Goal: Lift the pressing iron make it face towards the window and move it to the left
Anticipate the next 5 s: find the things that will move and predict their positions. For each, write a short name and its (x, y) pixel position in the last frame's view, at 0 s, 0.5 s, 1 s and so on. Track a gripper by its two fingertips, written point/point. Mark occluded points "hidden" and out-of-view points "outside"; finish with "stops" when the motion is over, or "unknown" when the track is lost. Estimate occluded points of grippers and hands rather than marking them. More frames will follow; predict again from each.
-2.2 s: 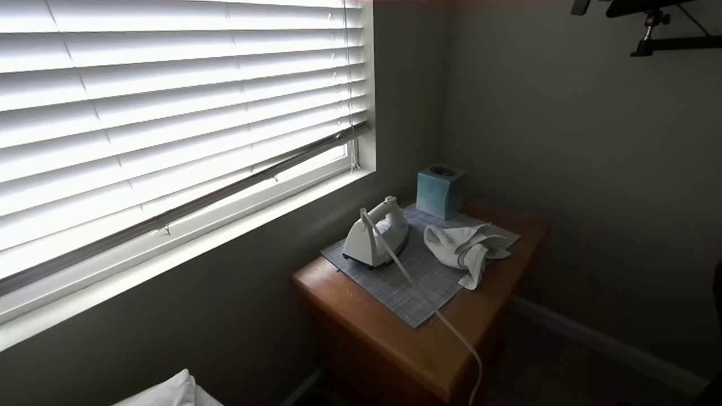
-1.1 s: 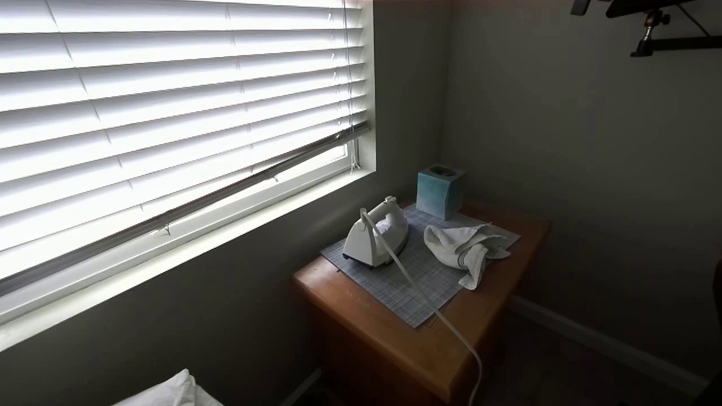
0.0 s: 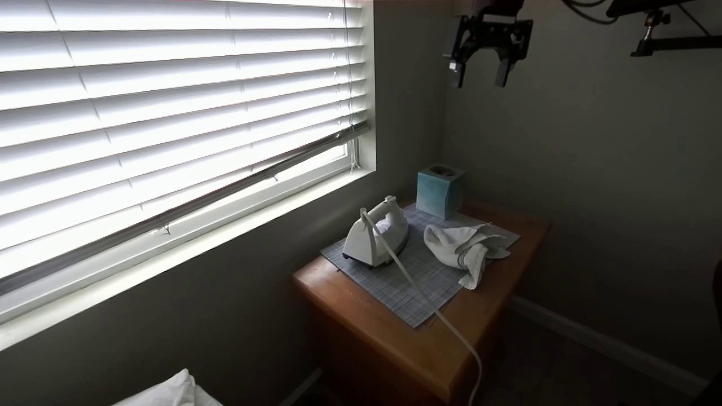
white clothes iron: (376, 236) (376, 236) (376, 236) (376, 236) (376, 236) (376, 236) (376, 236) (375, 236) (375, 237) (391, 237) (407, 238)
gripper: (499, 87)/(459, 88) (446, 123)/(406, 118) (441, 123)/(402, 117) (432, 142)/(393, 134) (411, 185)/(374, 178) (397, 208)/(364, 201) (394, 218)/(362, 210) (386, 223)/(366, 218) (383, 224)/(371, 221) (396, 225)/(383, 222) (411, 220)/(396, 221)

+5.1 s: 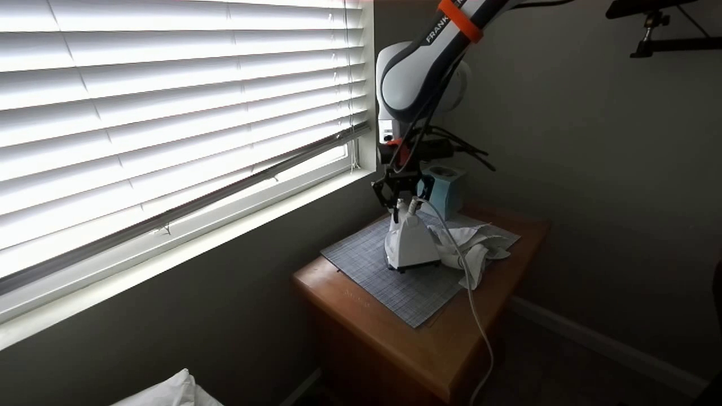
white clothes iron: (410, 238) (423, 241) (421, 243) (413, 249) (414, 260) (405, 268) (388, 273) (383, 275) (378, 276) stops
gripper: (412, 220)/(398, 221) (423, 219)/(411, 224) (421, 218)/(412, 226) (407, 224)/(399, 232) (410, 234)/(403, 243) (407, 248)/(399, 257) (386, 249)/(378, 257) (384, 254)/(375, 262) (380, 254)/(371, 261) stops

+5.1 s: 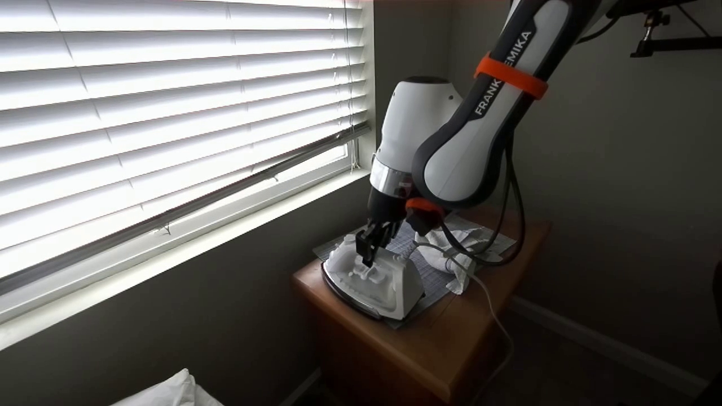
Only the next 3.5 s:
gripper: (376, 257)/(366, 264) (397, 273)/(388, 281) (401, 274)/(392, 283) (404, 262)/(385, 283) (432, 229)/(411, 251) (480, 174)/(454, 197) (527, 136)/(517, 167) (532, 135)/(525, 168)

